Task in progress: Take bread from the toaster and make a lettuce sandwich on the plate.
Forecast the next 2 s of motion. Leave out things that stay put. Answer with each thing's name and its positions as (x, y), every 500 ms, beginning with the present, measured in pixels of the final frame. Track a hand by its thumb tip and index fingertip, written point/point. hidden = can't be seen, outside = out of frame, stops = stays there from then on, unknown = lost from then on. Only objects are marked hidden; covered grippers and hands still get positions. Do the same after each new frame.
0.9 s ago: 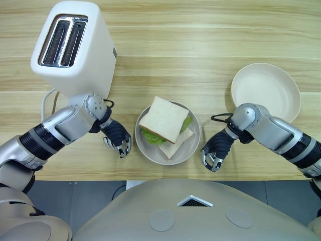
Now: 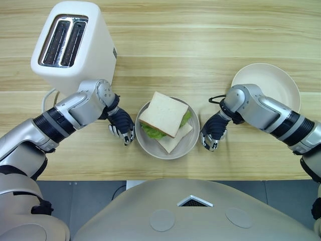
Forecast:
grey round plate: (167, 128) (168, 83) (164, 69) (163, 66) (163, 66)
white bread slice: (164, 114) (167, 69) (162, 55) (160, 52) (160, 52)
green lettuce leaf: (165, 122) (168, 77) (163, 63) (162, 60) (162, 60)
white bread slice: (169, 131) (170, 86) (165, 72) (164, 69) (164, 69)
left robot hand: (132, 138)/(126, 145) (140, 105)/(135, 112) (158, 66)/(154, 75) outside outside
right robot hand: (203, 143)/(212, 150) (192, 113)/(198, 120) (186, 59)/(189, 66) outside outside

